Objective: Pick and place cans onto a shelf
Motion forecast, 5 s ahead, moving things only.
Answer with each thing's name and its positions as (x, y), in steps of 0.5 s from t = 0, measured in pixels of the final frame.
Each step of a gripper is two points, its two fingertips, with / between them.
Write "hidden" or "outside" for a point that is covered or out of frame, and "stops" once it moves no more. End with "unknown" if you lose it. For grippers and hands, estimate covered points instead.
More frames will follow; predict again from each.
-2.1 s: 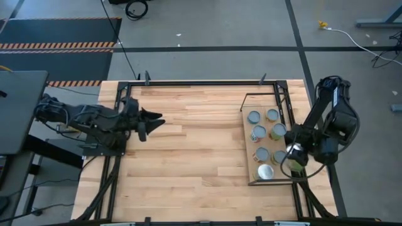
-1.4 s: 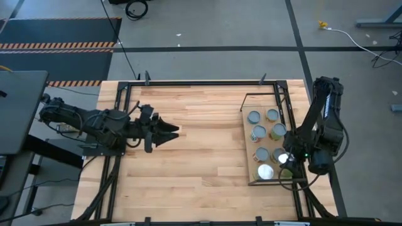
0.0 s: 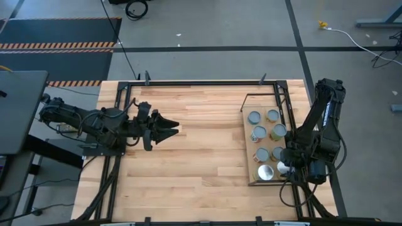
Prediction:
robot's left gripper: (178, 124)/(177, 130) (178, 124)/(177, 130) (179, 115)/(179, 121) (179, 97)/(181, 102) (180, 95)/(182, 103) (180, 94)/(183, 104) (193, 96)/(194, 106) (206, 98)/(208, 107) (179, 100)/(180, 106) (163, 108)/(163, 116) (163, 113)/(162, 122)
robot's right gripper: (282, 176)/(281, 162) (286, 178)/(284, 162) (289, 176)/(287, 161) (265, 155)/(264, 141) (252, 118)/(252, 118) (260, 112)/(260, 110) (285, 122)/(284, 120) (303, 117)/(301, 115) (303, 113)/(302, 111) (281, 126)/(279, 124) (270, 134)/(269, 132)

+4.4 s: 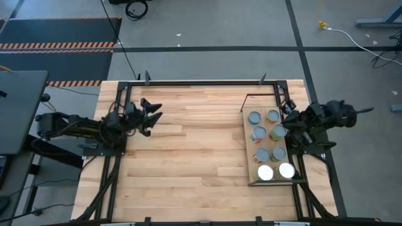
robot's left gripper: (163, 106)/(163, 113) (164, 113)/(162, 121) (164, 117)/(162, 126) (162, 116)/(161, 125) (156, 119)/(155, 128) (151, 120)/(149, 129) (154, 126)/(153, 135) (157, 131)/(156, 140) stops
robot's right gripper: (283, 125)/(281, 123) (272, 133)/(271, 130) (266, 135)/(265, 133) (267, 137)/(265, 135) (267, 137)/(265, 135) (266, 138)/(265, 135) (262, 139)/(261, 137) (257, 136)/(256, 134) (251, 136)/(251, 134) stops

